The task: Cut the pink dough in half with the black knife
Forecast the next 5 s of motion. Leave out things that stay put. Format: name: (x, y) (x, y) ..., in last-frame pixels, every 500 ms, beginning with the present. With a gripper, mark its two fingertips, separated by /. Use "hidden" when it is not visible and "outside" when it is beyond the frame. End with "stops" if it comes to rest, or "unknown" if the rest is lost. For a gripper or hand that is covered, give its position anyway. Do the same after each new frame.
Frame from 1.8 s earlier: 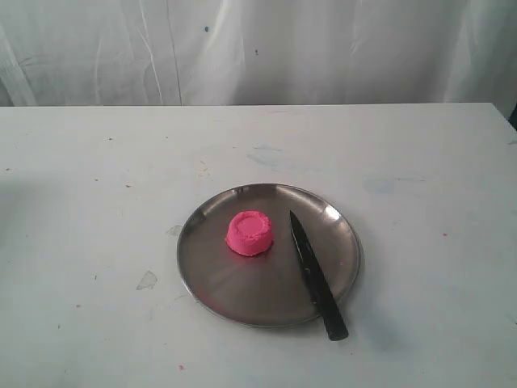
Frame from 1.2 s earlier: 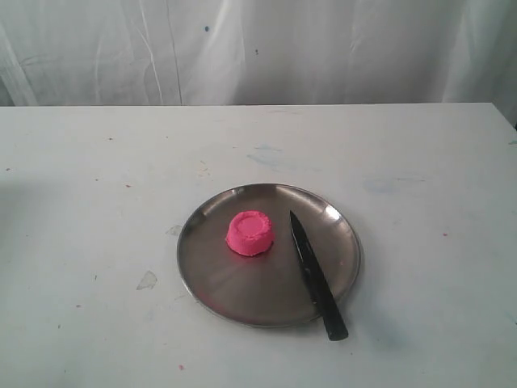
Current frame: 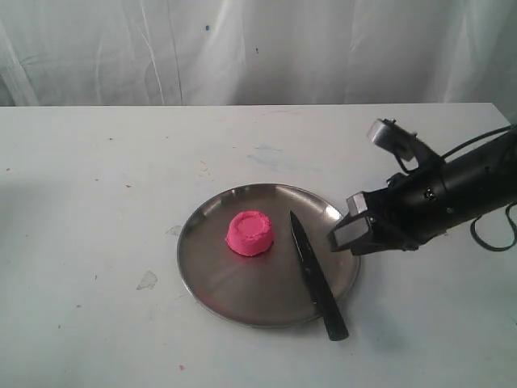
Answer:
black knife: (316, 277) (316, 277) (316, 277) (313, 280) (318, 271) (333, 225) (352, 187) (337, 215) (316, 228) (297, 235) (285, 245)
robot's right gripper: (326, 246)/(347, 250) (306, 275)/(331, 276) (304, 287)/(329, 287) (303, 295)/(314, 296) (303, 289)/(312, 291) (323, 243)/(332, 243) (346, 202)/(356, 198) (337, 233)/(349, 225) (319, 247)/(330, 238) (295, 250)/(304, 242) (287, 265)/(296, 256)

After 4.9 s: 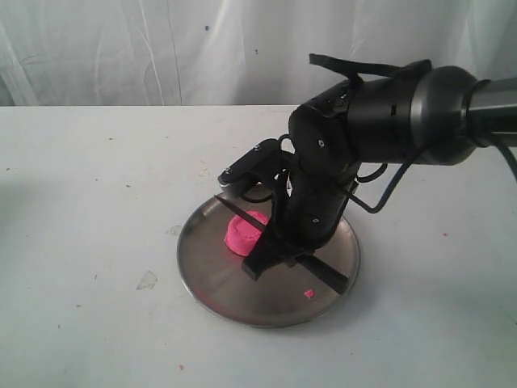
robot's left gripper: outside outside (51, 217)/(54, 217) (158, 195)/(160, 195) (189, 186)/(191, 186) (206, 169)/(207, 168) (229, 187)/(230, 186) (244, 196)/(246, 195) (250, 205)/(251, 204) stops
robot's right gripper: (288, 261)/(297, 252) (287, 255)/(295, 247) (292, 250)/(300, 241) (292, 249)/(300, 240) (288, 256)/(296, 247) (290, 257)/(297, 248) stops

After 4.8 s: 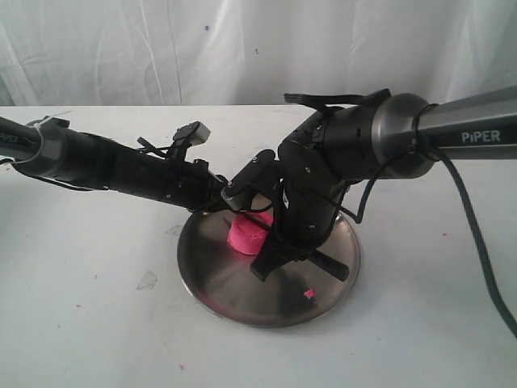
black knife: (288, 237) (287, 240) (285, 243) (285, 244) (288, 243) (289, 247) stops
robot's left gripper: (249, 208)/(251, 208) (249, 208)/(250, 208) (238, 197)/(240, 197) (231, 206)/(233, 206) (230, 210)/(231, 210) (230, 209)/(232, 209) (232, 202)/(234, 202) (232, 212)/(234, 212) (233, 212)/(235, 213) (232, 202)/(234, 202) (229, 216)/(231, 216)
robot's right gripper: (294, 255)/(301, 247) (294, 260)/(301, 252) (293, 262)/(300, 254) (293, 262)/(300, 254) (295, 261)/(303, 253) (295, 263)/(303, 255) (296, 269)/(304, 260) (297, 263)/(304, 255) (298, 271)/(305, 262) (296, 270)/(304, 262) (294, 262)/(302, 254)

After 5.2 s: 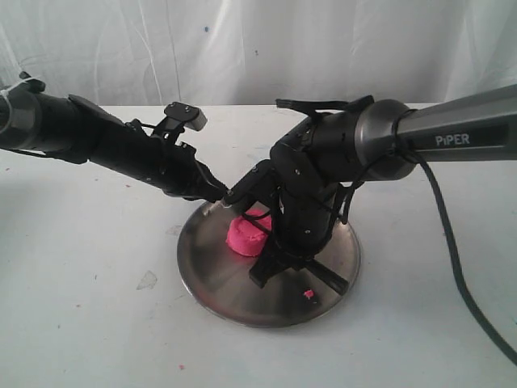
black knife: (288, 247) (289, 248) (290, 249) (290, 250) (289, 251) (287, 252) (285, 254) (284, 253) (292, 246) (307, 220) (322, 189)
robot's left gripper: (226, 194)/(227, 195) (227, 202)/(229, 202) (236, 200)/(237, 200) (236, 218)/(238, 218) (236, 213)/(238, 213) (236, 211)/(238, 211) (235, 221)/(237, 221) (218, 195)/(220, 196) (213, 195)/(214, 195) (212, 175)/(214, 175) (193, 128)/(194, 128)
robot's right gripper: (294, 265)/(302, 257) (296, 267)/(303, 259) (296, 267)/(303, 259) (297, 268)/(305, 260) (296, 271)/(304, 263) (294, 264)/(302, 256) (295, 265)/(302, 256) (286, 278)/(293, 270) (303, 263)/(310, 254) (298, 241)/(306, 232) (325, 206)/(333, 197)

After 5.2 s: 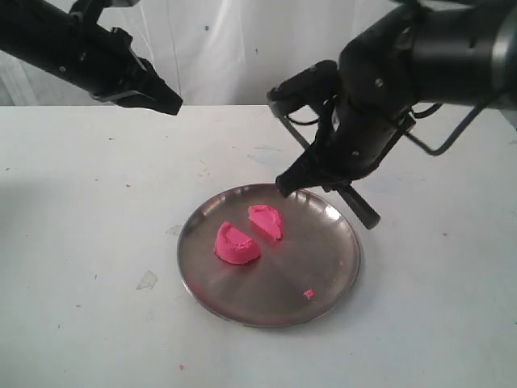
black knife: (328, 167) (334, 156) (336, 226) (318, 243) (313, 247) (304, 254) (295, 253) (292, 250) stops
robot's left gripper: (177, 109)/(179, 109) (132, 120)/(135, 120) (85, 158)/(88, 158) (86, 171)/(89, 172) (86, 171)/(89, 171) (86, 170)/(89, 170) (86, 170)/(89, 170) (87, 172)/(90, 172) stops
robot's right gripper: (325, 184)/(336, 178) (313, 166)/(323, 170) (327, 236)/(335, 244) (301, 252)/(308, 259) (293, 255)/(300, 262) (297, 261)/(305, 267) (289, 258)/(304, 270) (299, 200)/(305, 204) (346, 163)/(346, 163) (421, 175)/(421, 175) outside

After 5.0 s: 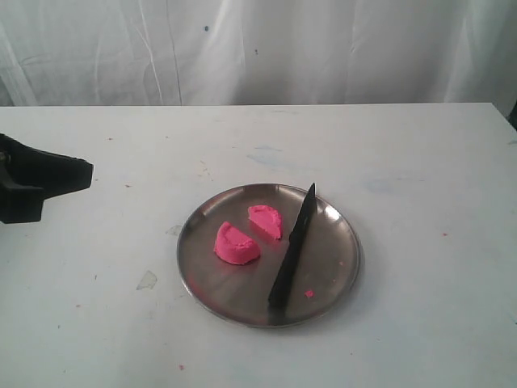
robot's left gripper: (89, 175)/(92, 175) (89, 175)/(92, 175) (89, 175)/(92, 175) (89, 175)/(92, 175) (89, 175)/(92, 175) (24, 170)/(27, 171) outside outside outside outside outside

